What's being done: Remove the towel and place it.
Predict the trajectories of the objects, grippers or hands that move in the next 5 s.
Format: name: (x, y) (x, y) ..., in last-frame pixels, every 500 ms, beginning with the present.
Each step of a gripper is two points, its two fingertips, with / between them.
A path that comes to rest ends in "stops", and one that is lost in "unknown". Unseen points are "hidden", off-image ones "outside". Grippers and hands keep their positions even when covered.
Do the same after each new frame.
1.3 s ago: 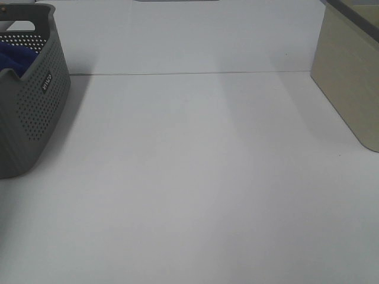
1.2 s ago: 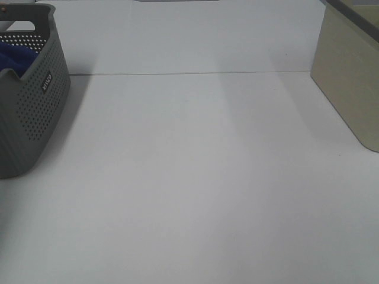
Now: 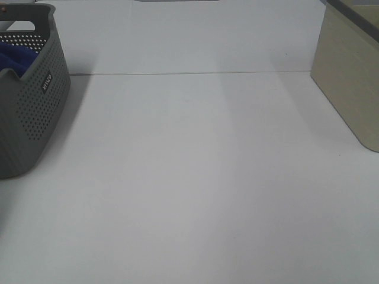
blue towel: (15, 58) (15, 58) (15, 58) (15, 58) (15, 57) (15, 56) (14, 55) (13, 46) (23, 41) (60, 43) (83, 47)
right gripper: outside outside outside outside outside outside outside outside (340, 162)/(357, 133) (267, 72)/(285, 38) (218, 9)/(231, 0)

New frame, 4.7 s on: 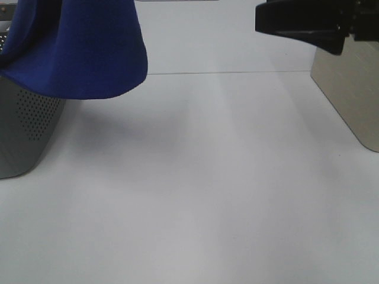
blue towel: (76, 49) (90, 46) (89, 49) (86, 55) (89, 53) (93, 51) (96, 51) (105, 46) (116, 40) (107, 33) (147, 43)
right gripper: (256, 18)/(268, 0) (185, 1)/(200, 0) (102, 2)/(127, 0) (125, 78)/(137, 28) (132, 97)/(143, 48) (137, 110)/(147, 66) (126, 89)/(136, 66) (143, 74)/(150, 61) (170, 60)/(173, 54) (184, 53)/(185, 50) outside

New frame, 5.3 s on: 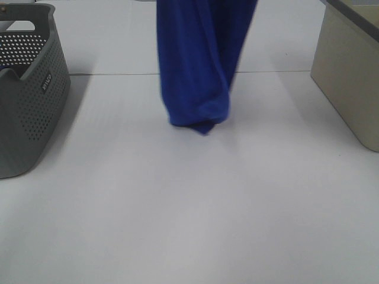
blue towel: (200, 57) (223, 55) (207, 52) (173, 52) (189, 44) (189, 46) (192, 50) (182, 50) (163, 54) (157, 68) (170, 92)

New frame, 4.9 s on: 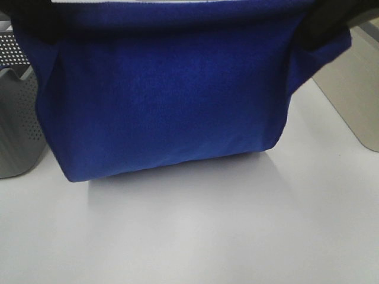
blue towel: (169, 82) (178, 159) (179, 192) (179, 204) stops
left gripper: (49, 40)/(53, 43) (44, 167)/(49, 169) outside outside outside outside outside outside outside outside (80, 191)/(99, 211)
right gripper: (302, 44)/(306, 45) (318, 188)/(323, 189) outside outside outside outside outside outside outside outside (278, 209)/(312, 206)

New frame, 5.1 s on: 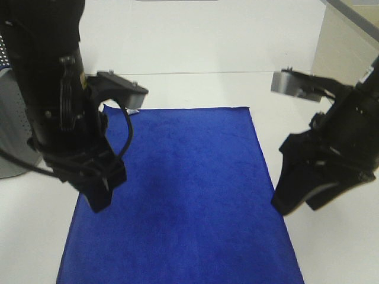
blue towel: (179, 204) (179, 204) (179, 204) (179, 204) (179, 204) (179, 204) (180, 204) (181, 203) (184, 201) (183, 191) (183, 181)
left gripper: (80, 191)/(99, 211) (74, 94)/(108, 109) (101, 86)/(131, 98) (83, 109)/(113, 117) (90, 123)/(119, 128) (102, 121)/(127, 126) (114, 119)/(135, 123) (123, 116)/(138, 119) (130, 111)/(134, 112) (138, 90)/(142, 90) (147, 69)/(151, 68)
right gripper: (278, 209)/(312, 206) (281, 93)/(312, 98) (266, 87)/(294, 89) (252, 95)/(276, 97) (243, 105)/(265, 106) (239, 109)/(259, 109) (235, 112)/(252, 111) (235, 111)/(247, 109) (242, 99)/(245, 99) (232, 71)/(235, 73) (223, 44)/(225, 47)

